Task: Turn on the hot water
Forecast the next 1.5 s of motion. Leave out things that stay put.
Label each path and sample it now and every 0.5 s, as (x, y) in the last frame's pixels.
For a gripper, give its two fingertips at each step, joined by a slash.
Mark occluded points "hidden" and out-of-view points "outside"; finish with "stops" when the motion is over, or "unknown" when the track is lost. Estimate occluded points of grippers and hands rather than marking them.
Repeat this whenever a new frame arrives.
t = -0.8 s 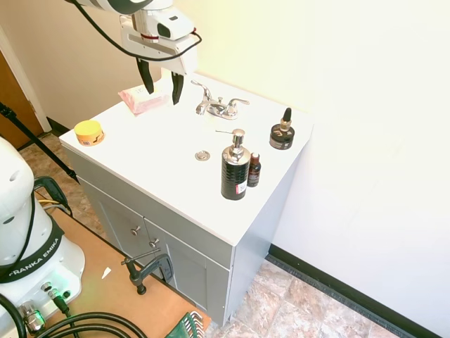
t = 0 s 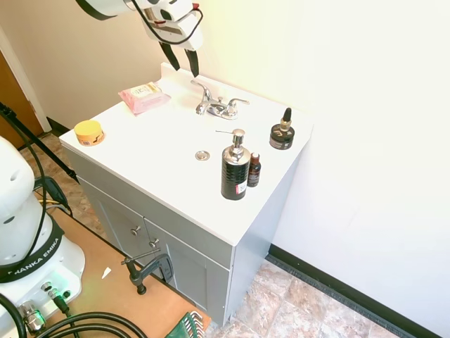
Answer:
robot gripper: (177, 70)/(195, 77) (184, 78)/(202, 84) (191, 86)/(208, 90) (196, 93)/(212, 97)

